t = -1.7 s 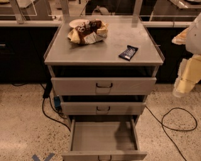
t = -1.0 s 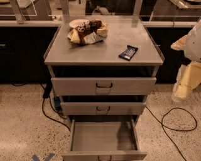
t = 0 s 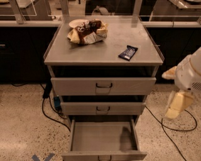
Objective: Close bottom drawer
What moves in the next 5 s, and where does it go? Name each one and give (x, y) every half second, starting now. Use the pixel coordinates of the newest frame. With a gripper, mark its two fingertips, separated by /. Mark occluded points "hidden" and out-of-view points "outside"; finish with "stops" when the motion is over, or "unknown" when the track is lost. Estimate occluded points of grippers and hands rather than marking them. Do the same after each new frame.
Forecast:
robot gripper with yellow fingers: (163, 76)/(167, 118) (164, 101)/(166, 116) (164, 110)/(165, 115) (164, 111)/(166, 116) (162, 114)/(164, 119) (157, 120)/(158, 125) (148, 129)/(150, 134) (143, 135)/(144, 140) (142, 136)/(144, 140) (137, 139)/(138, 143) (132, 147)/(134, 150)

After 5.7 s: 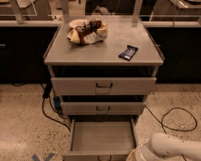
gray drawer with black handle: (104, 139) (104, 139) (104, 139) (104, 139) (104, 139) (104, 139) (104, 139) (104, 139) (104, 139) (104, 135) (104, 134)
robot gripper with yellow fingers: (127, 159)/(128, 160) (125, 160)/(127, 160) (125, 160)/(126, 160) (124, 160)/(126, 160) (123, 160)/(125, 160) (122, 160)/(124, 160) (122, 160)/(123, 160) (121, 160)/(122, 160) (117, 160)/(119, 160) (114, 154)/(115, 157) (113, 152)/(114, 155)

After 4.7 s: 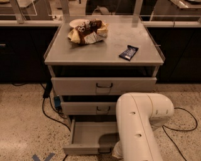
gray drawer with black handle: (104, 134) (104, 134) (104, 134) (104, 133) (104, 131) (104, 130) (103, 128) (103, 124) (103, 124) (103, 123) (103, 119)
robot gripper with yellow fingers: (113, 152)/(114, 155) (113, 152)/(114, 156) (111, 151)/(112, 155) (110, 151)/(111, 154) (110, 150)/(111, 153) (110, 149)/(111, 152) (111, 146)/(112, 149) (111, 142)/(112, 145) (111, 142)/(112, 146) (111, 136)/(112, 139) (110, 132)/(111, 135)

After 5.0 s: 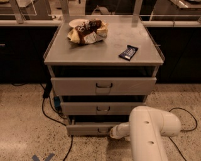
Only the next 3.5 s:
robot gripper with yellow fingers: (110, 132)/(111, 135) (111, 127)/(112, 131) (111, 128)/(112, 131) (110, 128)/(111, 131) (109, 127)/(110, 131) (109, 125)/(110, 128) (109, 118)/(110, 121) (109, 117)/(110, 120)

